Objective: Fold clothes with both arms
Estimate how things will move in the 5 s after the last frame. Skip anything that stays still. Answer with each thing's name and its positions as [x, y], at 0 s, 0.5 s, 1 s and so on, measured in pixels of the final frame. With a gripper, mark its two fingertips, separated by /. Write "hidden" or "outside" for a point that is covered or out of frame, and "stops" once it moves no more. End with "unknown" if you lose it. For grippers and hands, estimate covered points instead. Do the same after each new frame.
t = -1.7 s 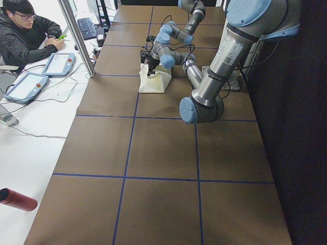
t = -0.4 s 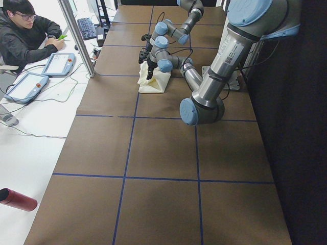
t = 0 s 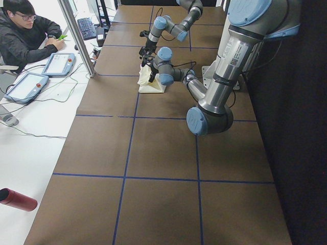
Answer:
robot's left gripper: [150, 80]/[154, 70] [151, 80]/[158, 72] [153, 84]/[162, 78] [154, 86]/[164, 80] [156, 83]/[165, 78] [156, 80]/[165, 76] [159, 80]/[164, 78] [164, 81]/[165, 81] [168, 82]/[168, 82] [167, 85]/[170, 78] [166, 88]/[170, 79]

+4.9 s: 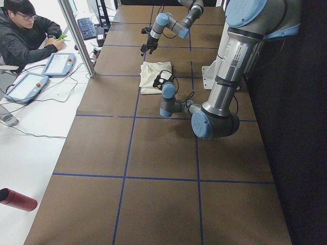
robot's left gripper: [166, 87]/[170, 79] [167, 88]/[170, 82] [169, 87]/[169, 87] [168, 87]/[168, 87] [162, 92]/[166, 84] [156, 87]/[160, 75] [155, 81]/[160, 69] [155, 79]/[161, 67] stops
robot's right gripper: [142, 56]/[150, 54] [142, 56]/[150, 54] [142, 56]/[150, 54] [142, 56]/[150, 54] [144, 55]/[151, 53] [151, 55]/[155, 50] [157, 61]/[159, 55] [155, 67]/[156, 59] [153, 69]/[154, 61] [147, 68]/[149, 60] [141, 67]/[143, 60]

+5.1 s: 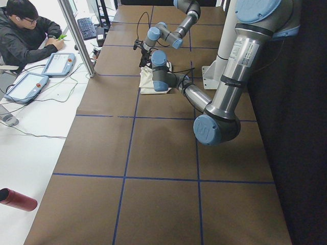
robot's left gripper: [156, 78]/[162, 66] [154, 80]/[159, 68] [141, 90]/[146, 78] [119, 103]/[129, 94] [105, 121]/[115, 110] [105, 141]/[115, 127] [108, 168]/[118, 152] [121, 180]/[127, 162] [122, 180]/[127, 162] [121, 179]/[127, 160] [121, 178]/[126, 159]
robot's right gripper: [140, 67]/[143, 59] [135, 59]/[138, 52] [133, 38]/[134, 32] [136, 14]/[135, 7] [152, 4]/outside [160, 3]/outside stops

